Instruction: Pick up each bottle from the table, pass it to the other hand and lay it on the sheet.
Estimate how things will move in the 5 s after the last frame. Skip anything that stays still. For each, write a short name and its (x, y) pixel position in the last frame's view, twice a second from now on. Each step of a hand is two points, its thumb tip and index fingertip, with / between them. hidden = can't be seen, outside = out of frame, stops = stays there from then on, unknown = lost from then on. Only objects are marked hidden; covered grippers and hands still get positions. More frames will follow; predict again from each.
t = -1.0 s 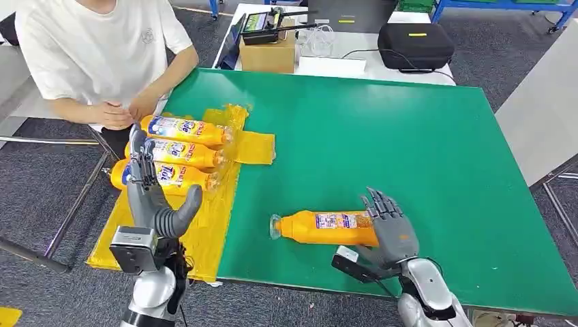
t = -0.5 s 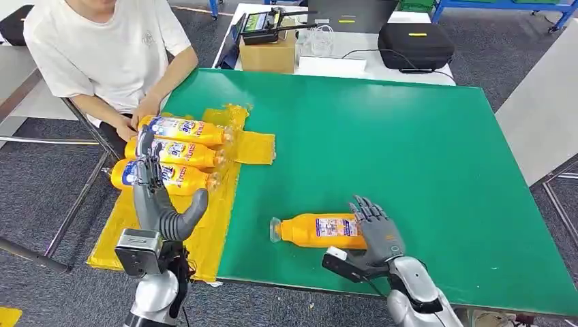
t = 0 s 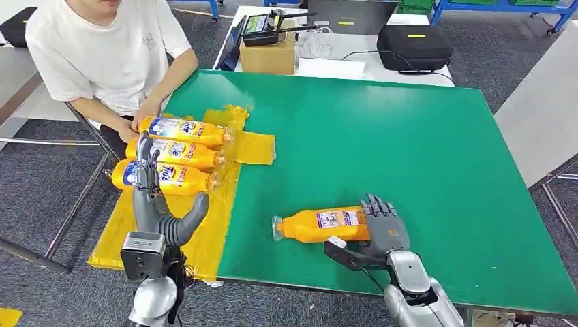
orange detergent bottle: (328, 225) (326, 218) (322, 203) (357, 182) (330, 181) (284, 184) (247, 187) (243, 179) (234, 163) (228, 173) (222, 191)
left robot hand: (203, 194)/(145, 133) (203, 192)/(147, 134) (218, 197)/(172, 142) (246, 210)/(223, 162) (261, 213)/(242, 163) (271, 215)/(251, 158) (279, 214)/(260, 154) (269, 200)/(261, 159) (255, 179)/(243, 152) (239, 188)/(233, 162) (223, 205)/(225, 176)
right robot hand: (350, 245)/(362, 201) (352, 238)/(359, 201) (345, 237)/(356, 198) (356, 223)/(385, 188) (333, 224)/(359, 183) (300, 229)/(318, 181) (272, 233)/(284, 179) (265, 228)/(281, 177) (258, 234)/(279, 178) (268, 233)/(285, 179) (283, 230)/(293, 180)
human hand on the left: (132, 124)/(138, 137) (133, 125)/(138, 138) (132, 125)/(137, 137) (130, 124)/(133, 136) (130, 124)/(133, 136) (130, 124)/(134, 136) (130, 124)/(135, 136) (130, 124)/(135, 136) (129, 124)/(135, 136) (133, 116)/(139, 127) (138, 105)/(144, 116)

